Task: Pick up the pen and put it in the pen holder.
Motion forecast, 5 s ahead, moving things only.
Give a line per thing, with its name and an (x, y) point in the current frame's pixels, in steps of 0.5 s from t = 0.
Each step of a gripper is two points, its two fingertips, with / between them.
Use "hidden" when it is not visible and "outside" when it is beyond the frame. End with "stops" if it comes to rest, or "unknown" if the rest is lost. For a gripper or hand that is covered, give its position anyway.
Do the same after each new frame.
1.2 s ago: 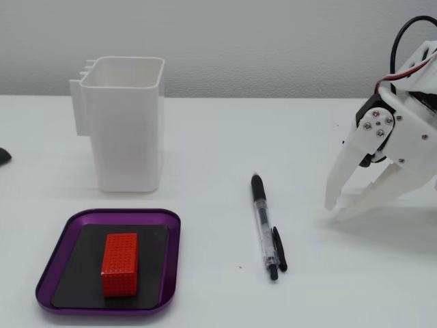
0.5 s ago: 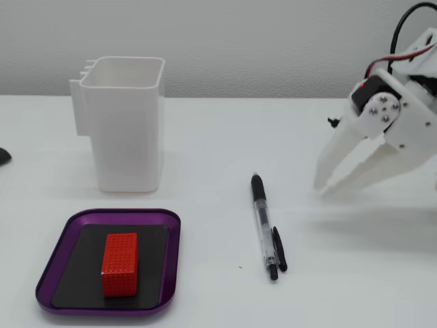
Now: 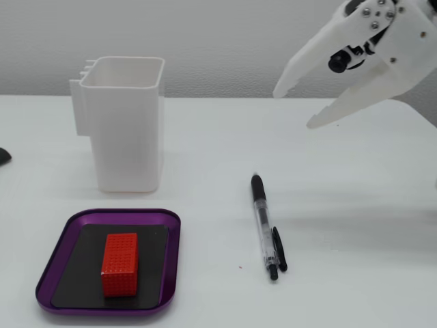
black and clear pen: (265, 226) (265, 226) (265, 226) (268, 227) (291, 222) hidden (104, 1) (106, 37) (109, 81) (111, 116) (111, 116)
white robot gripper: (276, 96)/(308, 126) (247, 196)/(294, 200) (240, 219)/(285, 225) (255, 221)/(277, 224) (274, 217)/(297, 220) outside (92, 1)/(100, 7) (88, 14)/(96, 24) (84, 31)/(91, 46) (80, 44)/(87, 64) outside

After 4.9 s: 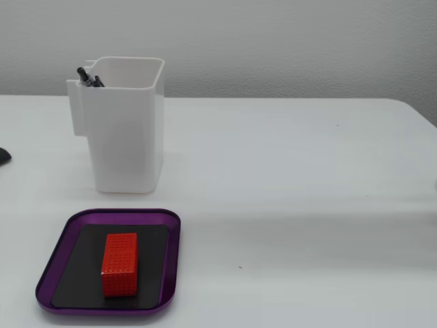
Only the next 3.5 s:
white robot gripper: outside outside (298, 184)/(325, 206) (304, 195)/(330, 214) (314, 203)/(332, 217) (324, 209)/(333, 217) stops

